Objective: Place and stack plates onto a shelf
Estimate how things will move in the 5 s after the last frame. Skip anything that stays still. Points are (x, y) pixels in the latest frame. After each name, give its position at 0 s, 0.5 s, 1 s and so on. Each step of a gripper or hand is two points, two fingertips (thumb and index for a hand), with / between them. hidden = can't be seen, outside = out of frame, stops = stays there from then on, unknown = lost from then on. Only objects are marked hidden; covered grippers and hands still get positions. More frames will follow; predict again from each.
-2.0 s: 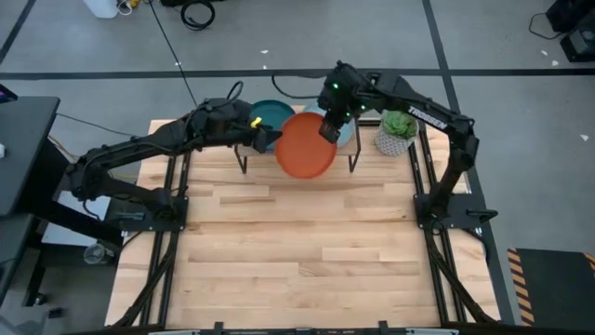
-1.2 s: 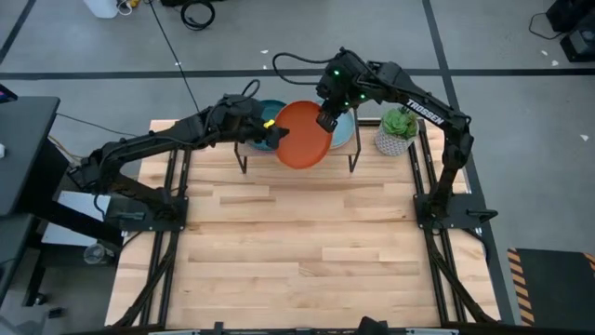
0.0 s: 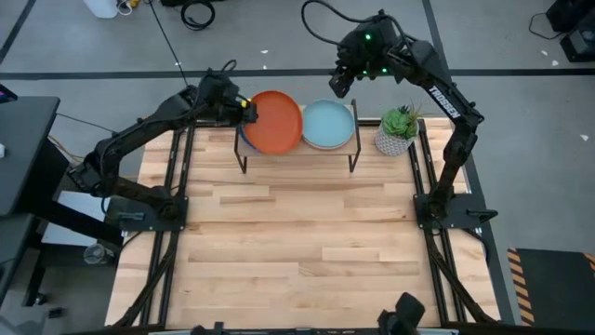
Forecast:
robot's left gripper: (259, 117)/(260, 117) (247, 109)/(248, 108) (249, 115)/(251, 114) (241, 116)/(251, 116) (242, 116)/(251, 119) (235, 100)/(245, 106) (251, 113)/(254, 119) (250, 125)/(252, 130) (246, 139)/(246, 142) (242, 150)/(243, 152) (237, 152)/(239, 153)
robot's right gripper: (329, 72)/(336, 63) (330, 80)/(336, 72) (329, 81)/(335, 73) (328, 82)/(334, 74) (327, 85)/(333, 77) (330, 96)/(335, 88) (327, 103)/(331, 95) (331, 124)/(335, 116) (341, 142)/(344, 136) (353, 151)/(355, 147) (367, 162)/(369, 158)

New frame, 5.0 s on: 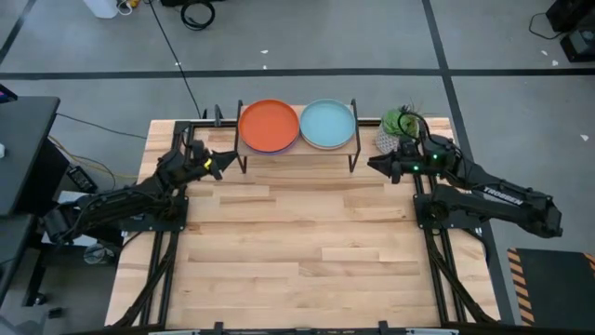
robot's left gripper: (237, 152)/(239, 153) (241, 156)/(241, 156) (249, 183)/(249, 183) (241, 166)/(241, 166) (236, 163)/(236, 163) (236, 168)/(236, 169) stops
robot's right gripper: (367, 162)/(369, 158) (366, 175)/(366, 171) (365, 176)/(366, 171) (368, 171)/(368, 170) (371, 159)/(371, 159) stops

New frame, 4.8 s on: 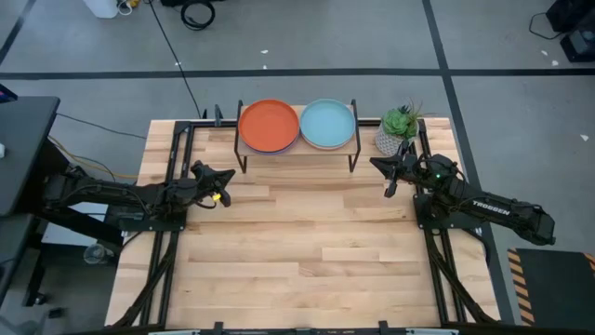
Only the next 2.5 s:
hand on the left: outside outside (7, 258)/(15, 263) (7, 269)/(10, 275) stops

